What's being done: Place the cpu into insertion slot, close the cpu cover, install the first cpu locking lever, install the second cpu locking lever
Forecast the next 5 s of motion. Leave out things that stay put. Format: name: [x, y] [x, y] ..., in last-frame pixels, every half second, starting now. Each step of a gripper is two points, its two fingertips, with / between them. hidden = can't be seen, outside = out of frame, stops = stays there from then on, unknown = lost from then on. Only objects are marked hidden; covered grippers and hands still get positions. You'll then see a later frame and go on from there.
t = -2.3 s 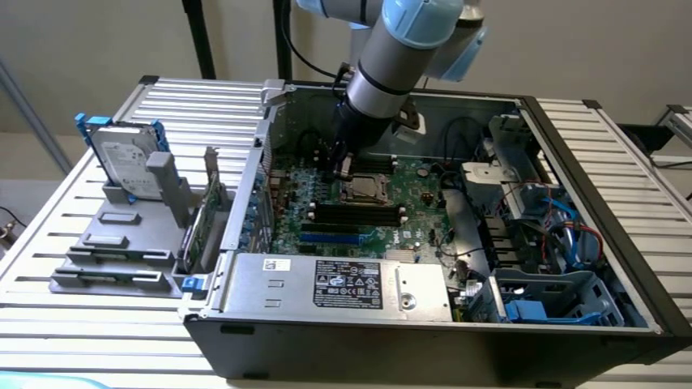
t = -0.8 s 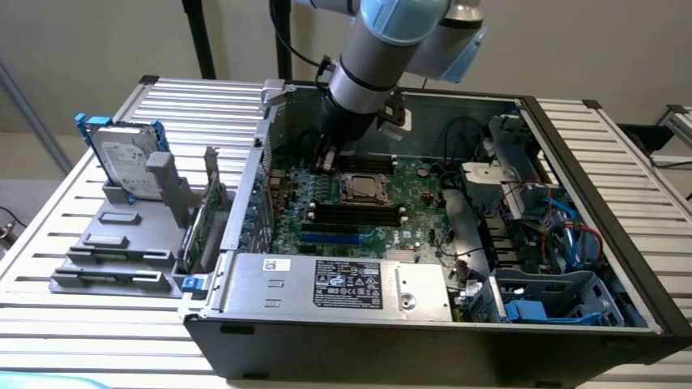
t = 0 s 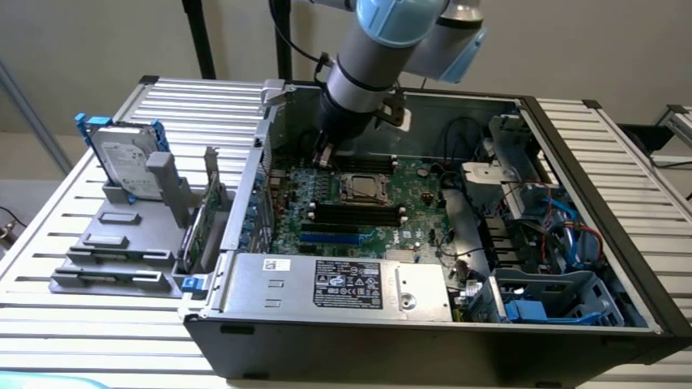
metal CPU locking lever: [330, 159] [330, 159] [330, 159] [331, 158] [331, 158] [331, 158] [333, 157] [337, 156] [343, 157] [348, 159] [354, 160]
gripper: [317, 167]/[317, 166] [317, 162]/[317, 162] [317, 158]/[317, 157] [316, 153]/[316, 153] [318, 150]/[318, 150] [319, 147]/[320, 146] [322, 143]/[322, 143] [329, 144]/[329, 144] [336, 144]/[337, 144] [342, 145]/[342, 144] [344, 147]/[344, 146]

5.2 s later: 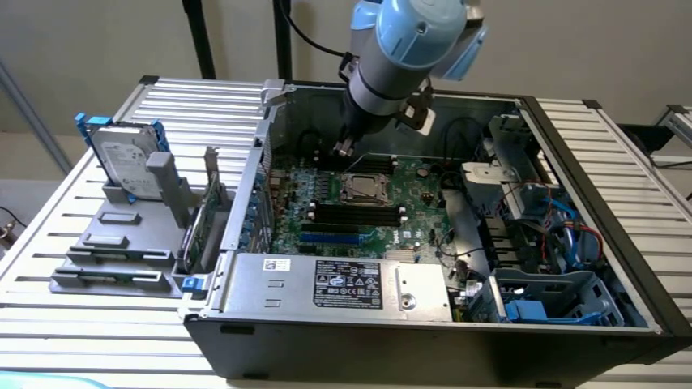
gripper: [344, 148]/[344, 148] [343, 151]/[343, 151] [344, 155]/[344, 155] [345, 159]/[345, 159] [344, 163]/[344, 162] [344, 165]/[344, 165] stops

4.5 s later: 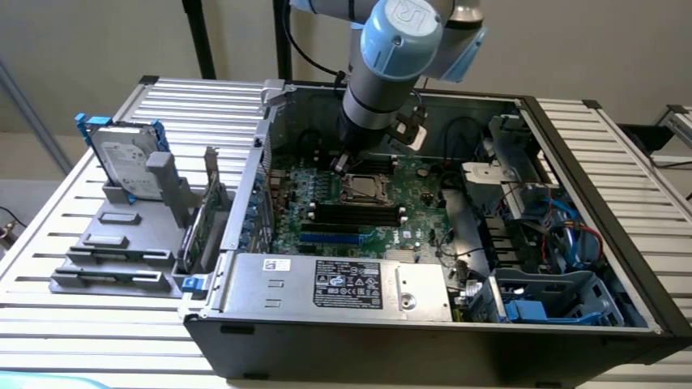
metal CPU locking lever: [356, 161] [356, 162] [357, 163] [359, 166] stops
gripper: [344, 168]/[344, 168] [344, 169]/[345, 168] [348, 169]/[348, 169] [352, 170]/[352, 170] [355, 171]/[355, 171] [357, 173]/[357, 172] [358, 174]/[358, 174] [358, 174]/[358, 174] [355, 174]/[355, 173] [352, 172]/[352, 172] [350, 171]/[351, 171]

